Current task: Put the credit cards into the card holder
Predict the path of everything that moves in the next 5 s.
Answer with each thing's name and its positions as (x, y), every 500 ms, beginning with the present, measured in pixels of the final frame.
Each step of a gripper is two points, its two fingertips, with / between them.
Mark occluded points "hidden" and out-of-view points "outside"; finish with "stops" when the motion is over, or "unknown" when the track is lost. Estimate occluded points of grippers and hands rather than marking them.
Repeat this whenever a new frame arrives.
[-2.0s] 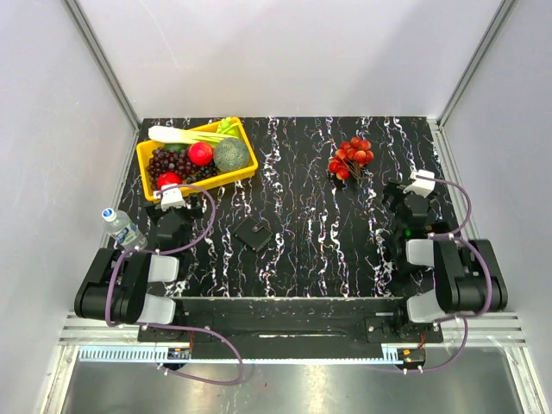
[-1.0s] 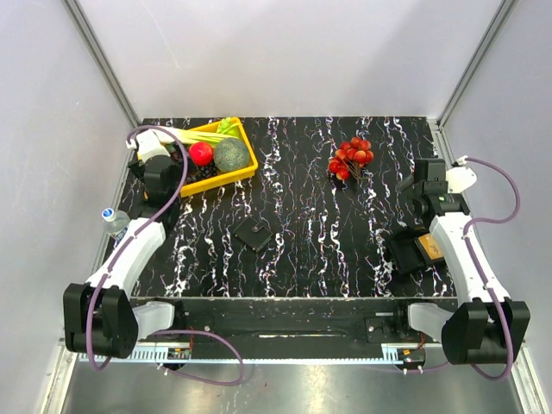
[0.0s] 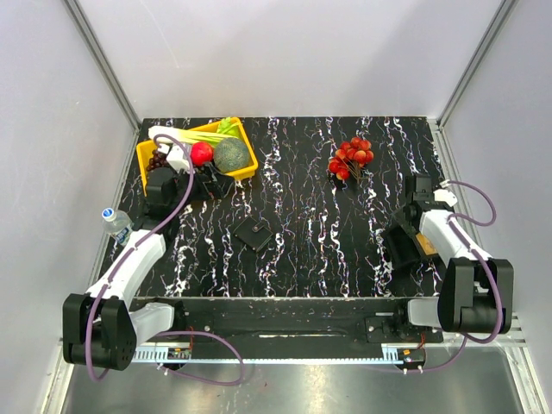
black leather card holder: (254, 234) (254, 234) (254, 234) (254, 234) (254, 234) (254, 234) (257, 234) (262, 230) (268, 235) stops
black plastic tray: (414, 244) (405, 223) (387, 213) (374, 209) stops
gold credit card: (427, 242) hidden hidden hidden hidden hidden hidden hidden (382, 204) stops
left gripper: (213, 168)/(231, 187) (213, 168)/(231, 187) (227, 181)/(245, 199) (240, 200)/(257, 220) (233, 205)/(248, 227) (229, 208)/(245, 231) (229, 216)/(249, 237) (237, 215)/(253, 235) (247, 210)/(262, 231) (249, 211)/(261, 233) (252, 211)/(262, 234)
right gripper: (397, 216)/(411, 233) (382, 206)/(399, 220) (366, 197)/(382, 212) (351, 191)/(366, 208) (347, 183)/(362, 200) (312, 175)/(304, 205) (278, 186)/(272, 218) (278, 199)/(268, 227) (291, 215)/(278, 242) (288, 221)/(287, 239) (283, 226)/(289, 238)

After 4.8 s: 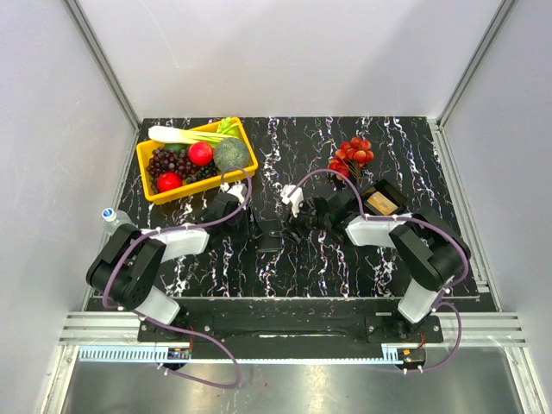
left gripper: (251, 211)/(261, 235) (253, 212)/(262, 234) (254, 212)/(263, 233) (255, 213)/(264, 232) (257, 214)/(266, 233) (255, 215)/(265, 234) (255, 211)/(265, 232) (257, 202)/(268, 225) (267, 195)/(280, 219) (290, 199)/(301, 225) (306, 201)/(316, 229)
right gripper: (284, 224)/(289, 237) (281, 230)/(288, 240) (278, 233)/(287, 242) (279, 234)/(286, 241) (283, 234)/(288, 241) (286, 231)/(290, 238) (300, 220)/(302, 230) (331, 194)/(332, 211) (356, 178)/(357, 200) (359, 183)/(365, 205) (362, 186)/(370, 207)

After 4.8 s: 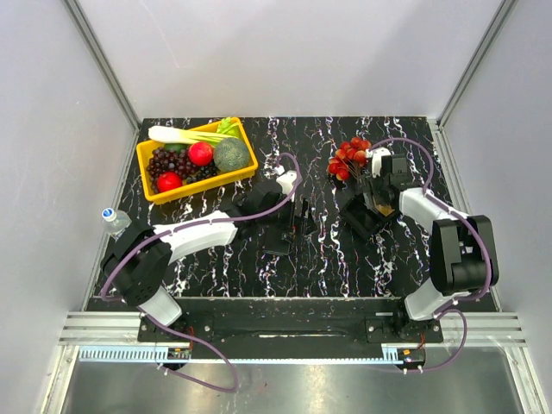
silver credit card: hidden hidden (374, 210) (371, 210) (369, 210) (368, 210) (368, 211) (364, 211) (360, 211) stops
left gripper: (305, 201)/(316, 229) (307, 202)/(317, 230) (309, 203)/(318, 231) (310, 203)/(319, 232) (312, 202)/(321, 232) (313, 202)/(323, 233) (317, 202)/(326, 233) (327, 196)/(336, 226) (334, 192)/(345, 222) stops

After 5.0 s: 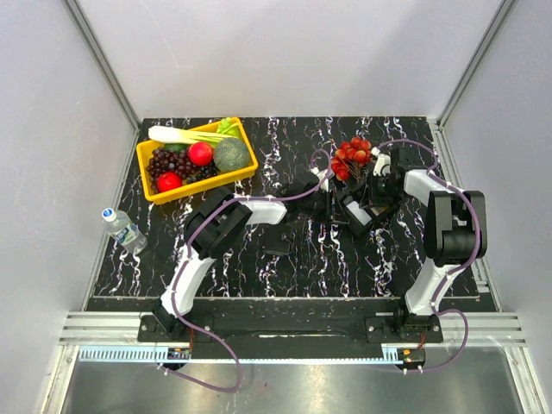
silver credit card: (359, 212) (361, 213) (362, 213) (361, 212) (361, 211) (359, 212) (357, 212) (357, 212) (362, 207) (362, 202) (341, 206)
left gripper: (336, 192)/(348, 223) (335, 192)/(347, 223) (335, 191)/(347, 222) (335, 191)/(347, 222) (334, 191)/(346, 221) (333, 191)/(346, 220) (332, 191)/(345, 219) (332, 191)/(345, 219) (332, 191)/(345, 219) (328, 192)/(341, 220) (311, 191)/(326, 217)
right gripper: (365, 187)/(361, 207) (360, 190)/(355, 208) (358, 191)/(353, 207) (359, 189)/(353, 205) (362, 184)/(357, 200) (363, 188)/(361, 205) (362, 190)/(360, 207) (361, 192)/(361, 207) (364, 192)/(367, 201) (362, 190)/(366, 195) (340, 196)/(345, 202)

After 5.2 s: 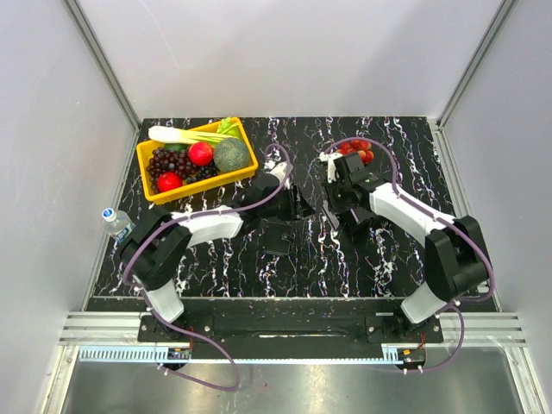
silver credit card: (330, 216) (327, 222) (325, 225) (326, 226) (306, 221) (275, 228) (284, 232) (295, 237) (299, 236) (296, 232) (294, 230)
left gripper: (297, 187)/(314, 212) (279, 187)/(294, 211) (272, 187)/(286, 210) (274, 189)/(287, 212) (267, 199)/(274, 224) (238, 203)/(246, 233) (242, 206)/(247, 235) (254, 207)/(257, 237) (261, 209)/(266, 238) (268, 207)/(276, 236) (270, 207)/(280, 237)
right gripper: (329, 206)/(334, 212) (324, 212)/(330, 218) (321, 215)/(327, 221) (321, 217)/(327, 223) (307, 213)/(310, 219) (276, 219)/(280, 225) (282, 222)/(288, 228) (294, 227)/(299, 233) (301, 226)/(303, 233) (300, 224)/(302, 231) (297, 222)/(298, 229)

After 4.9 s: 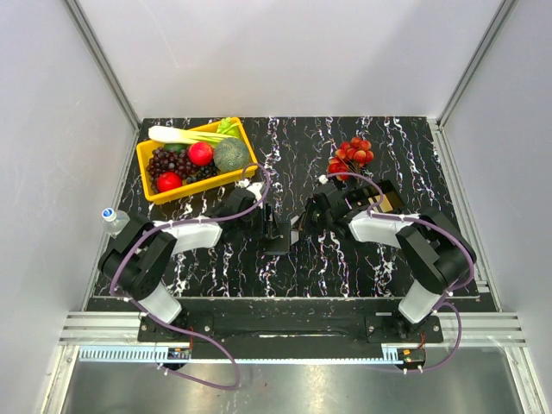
black leather card holder: (278, 238) (278, 237) (282, 236) (284, 235) (289, 237) (294, 237) (295, 238) (298, 238) stops
silver credit card: (294, 230) (294, 227) (297, 225) (298, 226) (302, 228) (301, 221) (308, 230) (310, 232) stops
right gripper: (297, 223)/(298, 229) (297, 220)/(298, 227) (300, 216)/(302, 222) (301, 215)/(303, 221) (303, 214)/(305, 220) (301, 209)/(305, 215) (307, 214)/(311, 220) (310, 218)/(315, 223) (312, 219)/(318, 224) (315, 220)/(321, 225) (317, 220)/(323, 225)

